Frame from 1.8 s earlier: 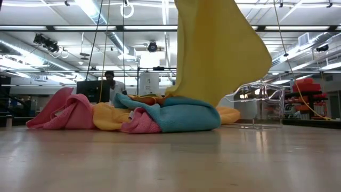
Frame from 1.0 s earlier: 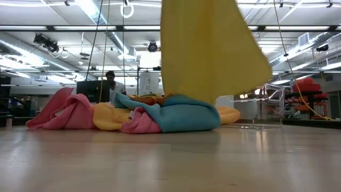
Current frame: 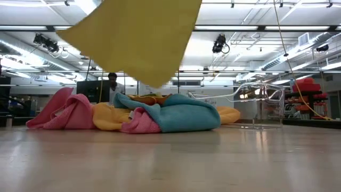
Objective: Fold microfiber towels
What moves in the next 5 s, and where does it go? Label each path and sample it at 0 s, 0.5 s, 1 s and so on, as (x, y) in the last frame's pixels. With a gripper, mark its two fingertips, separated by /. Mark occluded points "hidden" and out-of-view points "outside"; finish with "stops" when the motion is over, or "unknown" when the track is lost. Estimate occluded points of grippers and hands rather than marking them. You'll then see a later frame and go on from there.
yellow microfiber towel: (143, 19) (180, 47) (222, 80) (236, 152) (239, 112) (237, 127) (235, 142) (234, 144) (231, 146) (226, 149) (224, 154)
robot's left gripper: outside outside outside outside (168, 64)/(169, 56) (155, 140)/(156, 140) (163, 139)/(164, 139) (164, 120)/(165, 119) (170, 122)/(171, 121) (156, 138)/(158, 139) (150, 136)/(155, 141)
robot's right gripper: outside outside outside outside outside (325, 90)/(324, 90) (304, 95)/(303, 96) (324, 87)/(323, 87) (325, 101)/(324, 101) (318, 99)/(316, 99) (325, 105)/(306, 106)

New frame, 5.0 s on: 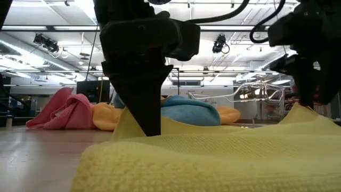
yellow microfiber towel: (224, 154) (224, 154) (234, 153) (248, 148) (258, 144) (262, 133) (272, 106) (282, 88) (277, 99) (271, 110) (267, 118)
robot's left gripper: (150, 136)/(155, 141) (169, 98)/(170, 95) (197, 85)/(199, 78) (202, 59)/(205, 51) (185, 44)/(171, 31) (179, 112)/(136, 128) (180, 129)/(164, 137) (268, 20)/(269, 18) (241, 49)/(244, 45) (210, 71)/(211, 70) (212, 81)/(213, 79)
robot's right gripper: (325, 105)/(306, 106) outside outside outside/(326, 129) (301, 99)/(288, 94) (298, 61)/(292, 64) outside outside outside outside outside

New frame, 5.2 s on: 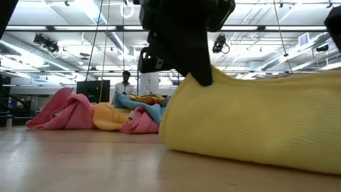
yellow microfiber towel: (266, 120) (264, 123) (261, 125) (269, 99) (294, 92) (294, 125) (298, 146) (298, 158) (298, 158) (297, 158) (291, 158)
robot's left gripper: (205, 87)/(207, 84) (198, 92)/(199, 91) (198, 92)/(198, 91) (204, 69)/(205, 67) outside (239, 89)/(240, 87) (244, 114)/(245, 113) (248, 145)/(255, 143) (247, 144)/(254, 142) (228, 132)/(238, 126) (282, 109)/(308, 94)

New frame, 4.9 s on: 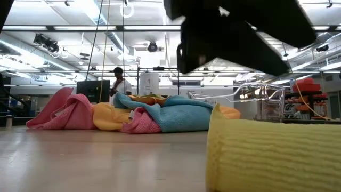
yellow microfiber towel: (293, 157) (285, 162) (282, 162) (272, 161) (273, 161) (276, 161) (286, 128) (290, 99) (283, 102) (278, 109) (275, 112)
robot's left gripper: (287, 74)/(315, 46) (243, 163)/(259, 165) (239, 156)/(255, 156) (241, 123)/(253, 112) (213, 104)/(147, 132) (218, 147)/(177, 184) (246, 111)/(246, 110) (254, 72)/(254, 71) (246, 64)/(247, 62) (221, 88)/(222, 85) (214, 89)/(216, 86)

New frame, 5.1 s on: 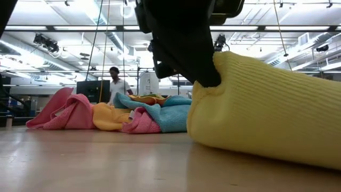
yellow microfiber towel: (274, 113) (270, 117) (275, 81) (282, 90) (288, 114) (294, 137) (296, 141) (296, 141) (296, 144) (296, 149) (290, 148)
robot's left gripper: (212, 89)/(213, 86) (192, 98)/(192, 96) (205, 51)/(205, 46) (160, 4)/outside (266, 69)/outside (273, 103)/(303, 85) (274, 139)/(294, 133) (266, 150)/(274, 148) (271, 156)/(279, 153) (308, 137)/(312, 135) (333, 116)/(338, 113)
robot's right gripper: outside outside outside outside outside outside outside outside outside (320, 153)/(311, 150) (283, 146)/(278, 143)

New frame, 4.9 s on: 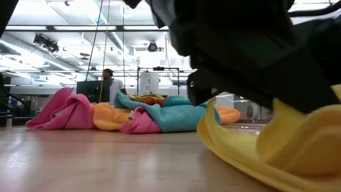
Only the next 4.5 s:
yellow microfiber towel: (293, 148) (280, 145) (269, 144) (269, 144) (270, 144) (272, 142) (274, 139) (274, 136) (274, 135) (272, 131)
robot's left gripper: (334, 119)/(340, 115) (230, 152)/(236, 152) (213, 145)/(226, 141) (195, 130)/(205, 123) (202, 99)/(211, 89) (187, 106)/(194, 100) (193, 101)/(198, 98) (220, 114)/(231, 108) (211, 141)/(216, 140) (214, 119)/(215, 118)
robot's right gripper: (289, 147)/(284, 144) (280, 146)/(276, 142) (280, 121)/(275, 119) (303, 91)/(291, 92) (312, 128)/(298, 129) (299, 141)/(294, 140) (304, 128)/(304, 128) (309, 111)/(309, 111) (309, 111)/(309, 111) (306, 100)/(305, 100)

